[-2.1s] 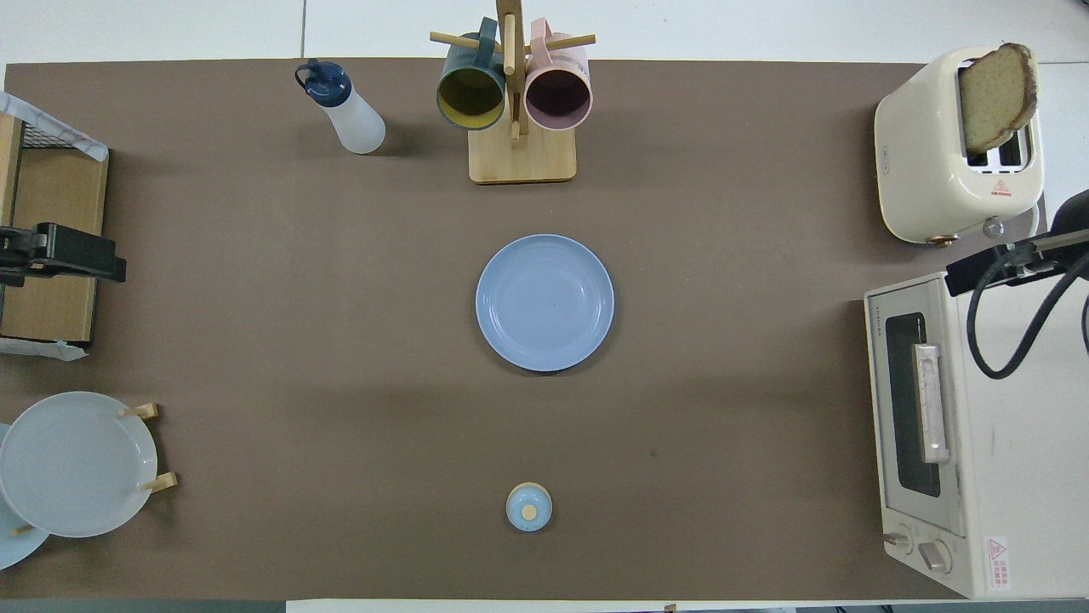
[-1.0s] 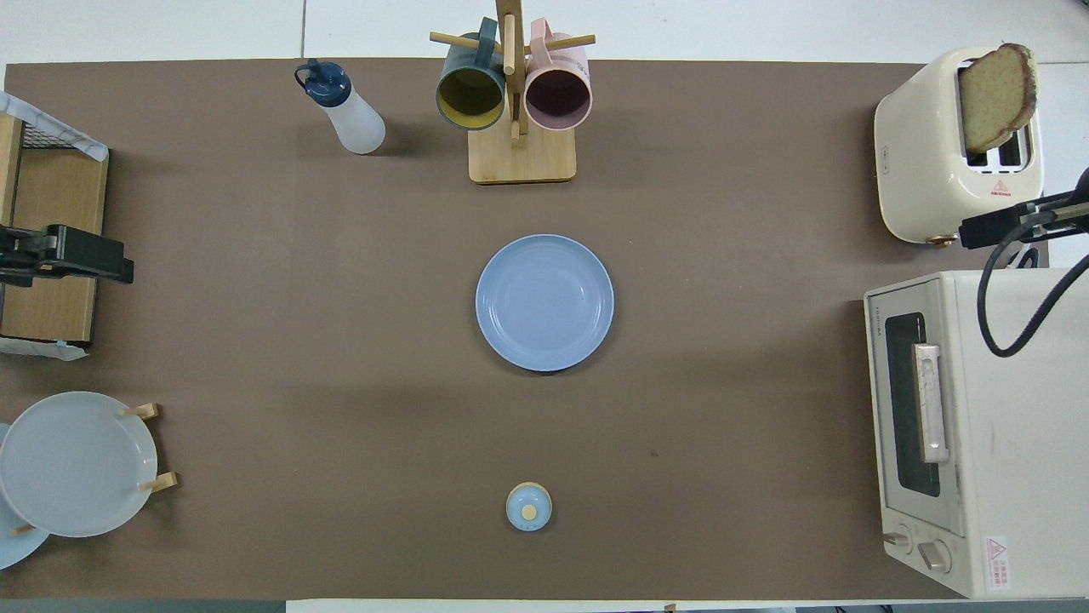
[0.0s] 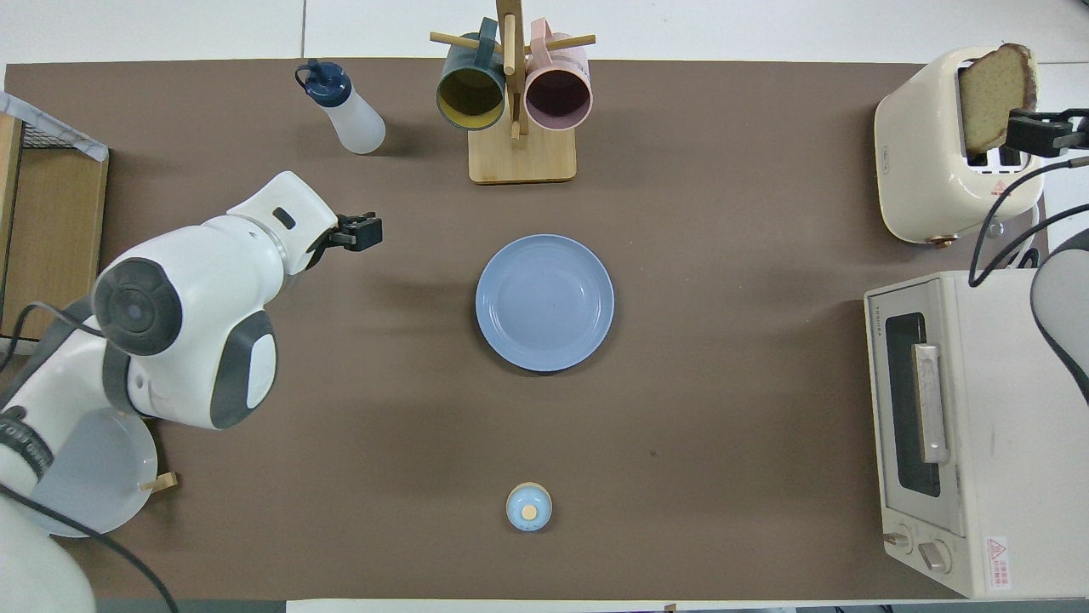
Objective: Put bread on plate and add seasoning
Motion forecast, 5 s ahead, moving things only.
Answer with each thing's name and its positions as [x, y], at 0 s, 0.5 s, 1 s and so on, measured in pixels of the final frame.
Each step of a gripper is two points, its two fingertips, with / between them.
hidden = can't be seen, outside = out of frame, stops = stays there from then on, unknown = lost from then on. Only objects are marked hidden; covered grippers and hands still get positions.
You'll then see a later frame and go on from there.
slice of bread: [994, 102] [994, 102] [992, 102] [998, 105] [985, 115] [908, 121] [706, 199] [596, 257] [535, 300] [540, 308] [554, 312]
robot's left gripper: [365, 216]/[299, 211] [380, 201]/[319, 199] [386, 156]/[324, 160] [379, 144]/[317, 148] [382, 129]/[322, 135] [378, 121]/[316, 125] [380, 116]/[320, 120] [387, 112]/[327, 115] [385, 111]/[327, 114] [367, 107]/[335, 110] [363, 102]/[337, 105]
robot's right gripper: outside/[1019, 117] [1047, 75]/[970, 75] [1015, 80]/[988, 80] [1027, 99]/[1019, 100] [1053, 78]/[1046, 80] [921, 81]/[914, 84] [645, 200]/[638, 202] [555, 258]/[549, 258] [541, 281]/[536, 281] [553, 293]/[547, 293] [600, 296]/[596, 295]

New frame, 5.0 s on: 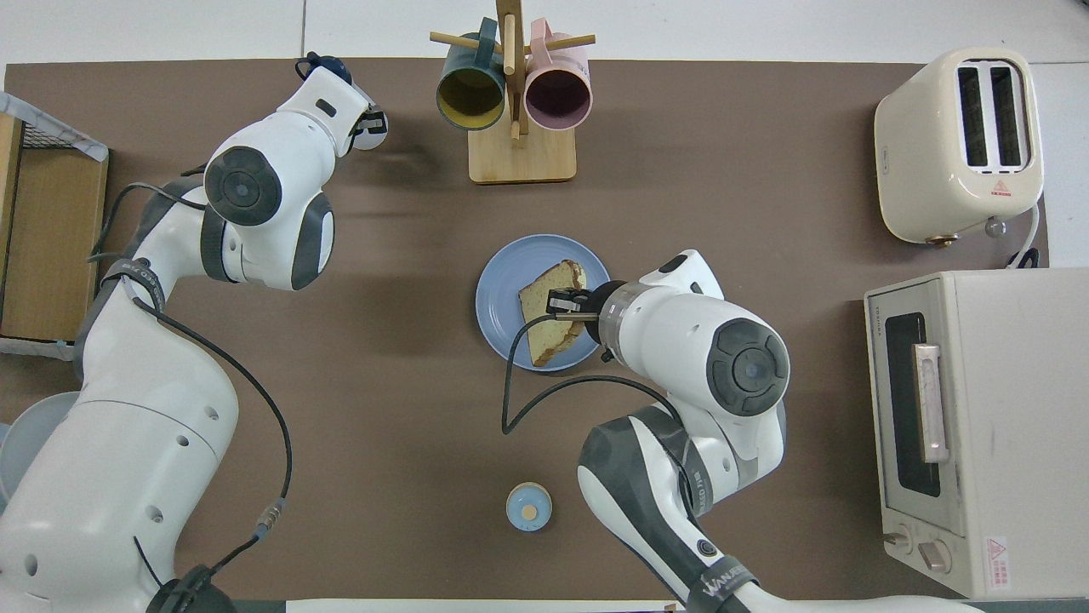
slice of bread: [553, 312] [575, 313] [577, 313] [577, 313] [577, 313] [577, 313] hidden hidden [577, 313] [577, 313] hidden
seasoning bottle with blue cap: [347, 104] [307, 86] [296, 167] [326, 327] [383, 401] [408, 419] [408, 420] [408, 421] [408, 421] [408, 421] [399, 407]
robot's left gripper: [363, 103]/[337, 105] [322, 93]/[293, 90] [307, 189]/[280, 171] [304, 342]/[289, 311] [384, 441]/[376, 405] [391, 450]/[382, 416] [394, 450]/[384, 415] [395, 448]/[385, 414] [395, 448]/[385, 413] [396, 445]/[385, 411] [395, 433]/[381, 399]
robot's right gripper: [599, 295]/[595, 295] [611, 301]/[596, 299] [630, 294]/[567, 289] [632, 301]/[558, 292] [610, 329]/[538, 300] [554, 382]/[469, 360] [474, 388]/[422, 377] [460, 392]/[419, 384] [451, 408]/[414, 403] [440, 401]/[427, 399] [427, 376]/[415, 371]

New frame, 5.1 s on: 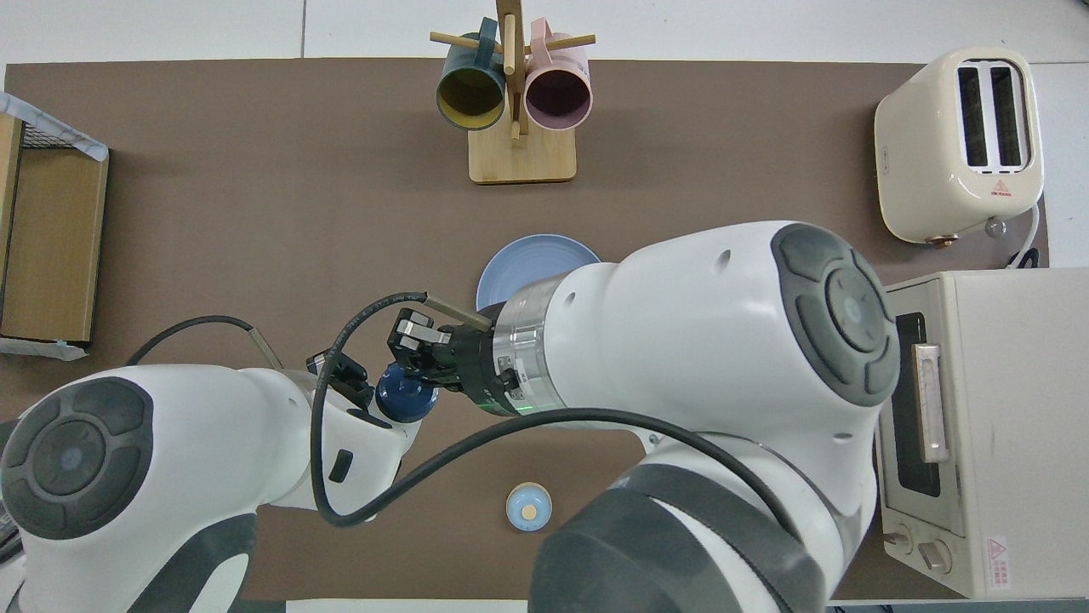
seasoning bottle with blue cap: [398, 405] [406, 415] [408, 402] [411, 360] [462, 306] [474, 295] [480, 289] [478, 273] [470, 266] stops
robot's left gripper: [395, 433]/[381, 399] [405, 449]/[393, 415] [394, 443]/[382, 409] [377, 368]/[364, 335] [420, 331]/[413, 300] [450, 305]/[450, 276] [456, 295]/[463, 267] [454, 274]/[467, 247] [448, 266]/[463, 241] [461, 267]/[478, 242] [453, 261]/[470, 235]
robot's right gripper: [427, 375]/[415, 369] [436, 354]/[412, 342] [570, 324]/[484, 297] [855, 259]/[764, 258] [941, 265]/[848, 265] [952, 276]/[859, 277] [957, 276]/[865, 276] [999, 263]/[907, 268] [1014, 251]/[920, 259] [1015, 257]/[921, 263] [1014, 263]/[921, 269]

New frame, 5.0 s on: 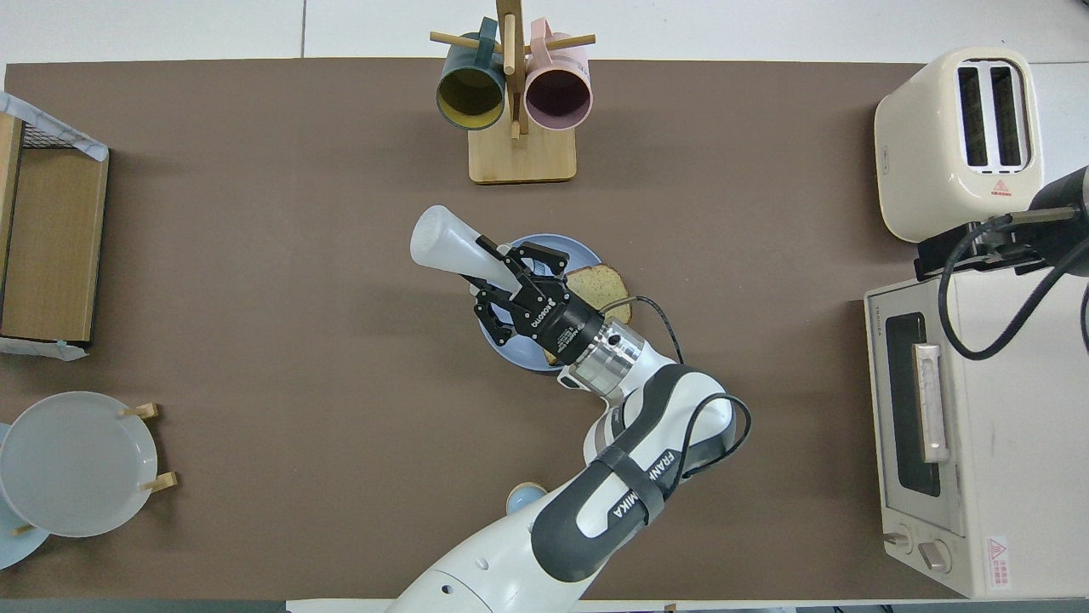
seasoning bottle with blue cap: [478, 264] [445, 242] [480, 268] [457, 259] [428, 242] [371, 178] [319, 118] [324, 100] [342, 112] [359, 135] [353, 138]
robot's left gripper: [456, 262]/[473, 237] [421, 241]/[435, 215] [489, 290]/[507, 266] [430, 252]/[445, 226] [403, 252]/[407, 223] [325, 215]/[298, 186] [338, 124]/[303, 113] [337, 107]/[305, 102] [367, 128]/[340, 123] [375, 140]/[349, 135] [372, 141]/[336, 135]

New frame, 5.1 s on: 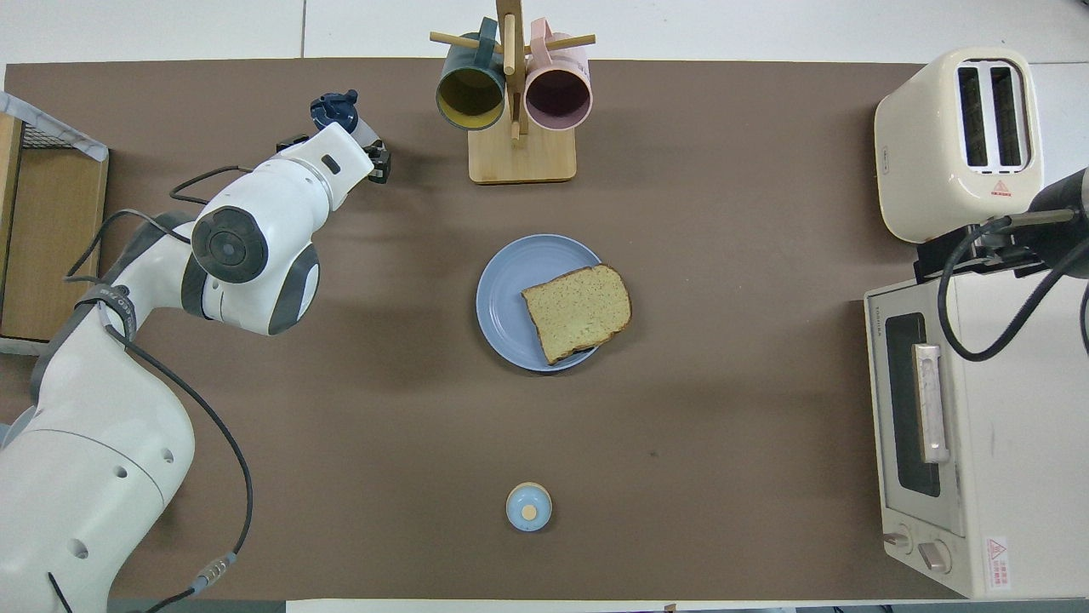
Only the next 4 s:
robot's left gripper: [375, 142]/[333, 135] [383, 146]/[322, 136] [376, 150]/[315, 140] [404, 223]/[341, 215] [399, 230]/[317, 228] [196, 235]/[103, 220] [152, 255]/[60, 234] [136, 279]/[39, 269] [45, 306]/outside

